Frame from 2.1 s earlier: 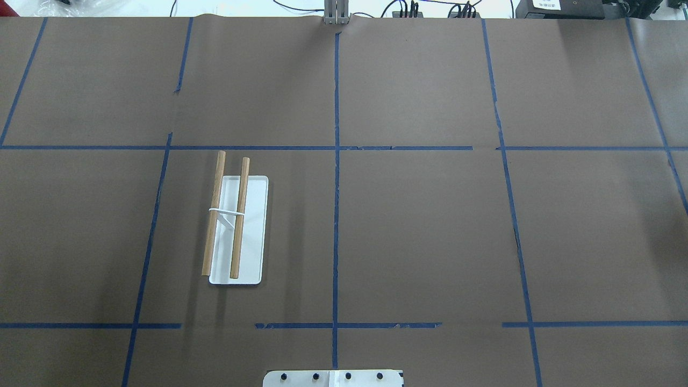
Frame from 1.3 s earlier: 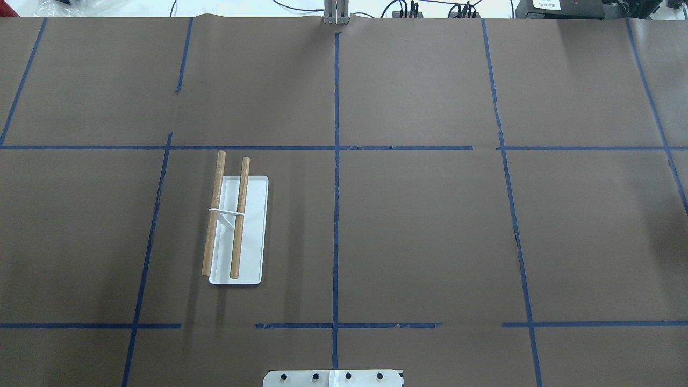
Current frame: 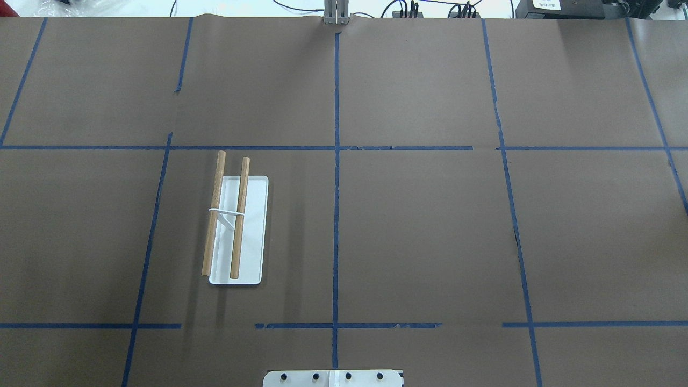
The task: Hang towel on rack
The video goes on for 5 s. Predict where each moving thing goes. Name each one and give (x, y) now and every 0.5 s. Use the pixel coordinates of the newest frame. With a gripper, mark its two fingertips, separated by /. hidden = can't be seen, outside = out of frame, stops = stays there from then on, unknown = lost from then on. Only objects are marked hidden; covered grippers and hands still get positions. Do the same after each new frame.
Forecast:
purple towel: hidden hidden hidden (680, 105) (647, 52) (525, 38) (427, 48) (392, 56) (382, 65) (371, 73) (369, 76)
robot's left gripper: outside outside outside outside outside (14, 42)/(36, 18) (146, 49)/(157, 4) (247, 83)/(259, 35) (312, 105)/(329, 60) (327, 105)/(345, 63) (329, 99)/(344, 66)
robot's right gripper: outside outside outside outside (654, 59)/(655, 59) (528, 37)/(530, 36) (424, 57)/(426, 57) (401, 55)/(404, 55) (389, 64)/(391, 65) (375, 78)/(378, 78) (376, 79)/(379, 79)

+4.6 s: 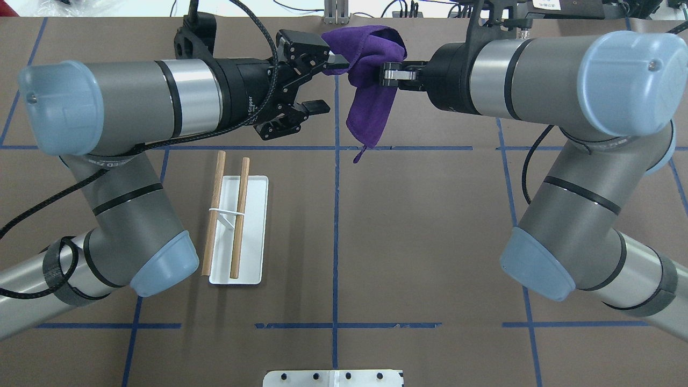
purple towel: (369, 75) (369, 76) (370, 76) (369, 76) (368, 75) (368, 75) (334, 109) (329, 128) (347, 126) (333, 141) (310, 172)
robot's left gripper: (328, 104)/(345, 64) (328, 98)/(342, 65) (326, 90)/(339, 59) (327, 87)/(338, 59) (335, 77)/(339, 66) (338, 71)/(338, 69) (336, 66)/(336, 65) (335, 66)/(336, 65) (336, 67)/(337, 65) (332, 85)/(333, 84) (309, 133)/(310, 132)
robot's right gripper: (375, 78)/(378, 78) (376, 79)/(379, 79) (377, 79)/(379, 79) (377, 78)/(380, 78) (377, 79)/(379, 79) (377, 79)/(379, 79) (369, 79)/(393, 80) (365, 79)/(410, 82) (408, 93)/(449, 94) (484, 103)/(522, 98) (540, 117)/(576, 113)

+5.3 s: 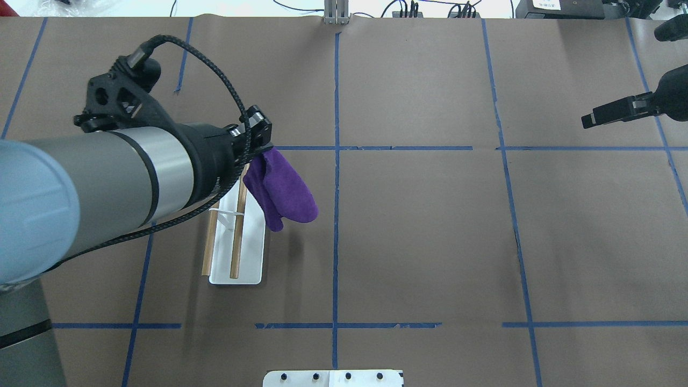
purple towel: (279, 189) (257, 190) (235, 191) (221, 193) (240, 200) stops
robot's left gripper: (269, 142)/(270, 142) (202, 149)/(203, 148) (143, 153)/(144, 153) (125, 157)/(126, 157) (126, 173)/(138, 170) (106, 181)/(152, 171) (70, 156)/(127, 158) (18, 108)/(77, 125) outside/(30, 91) outside outside
robot's right gripper: (573, 127)/(608, 121) (588, 135)/(625, 127) (589, 136)/(626, 128) (589, 135)/(626, 127) (587, 133)/(623, 125) (590, 135)/(626, 127) (622, 160)/(659, 148) (674, 172)/outside (686, 172)/outside (687, 169)/outside outside

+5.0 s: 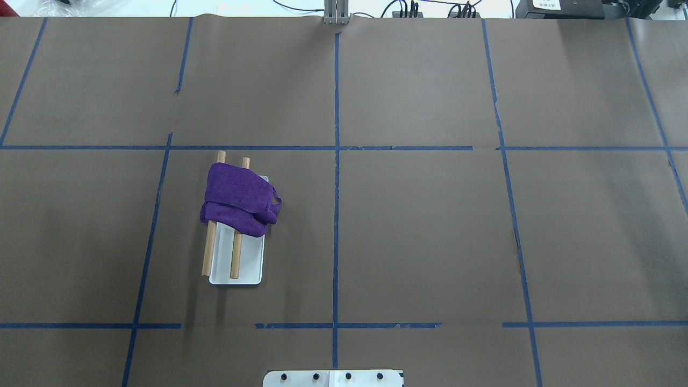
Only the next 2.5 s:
robot's right gripper: outside (687, 158)/outside outside outside outside outside

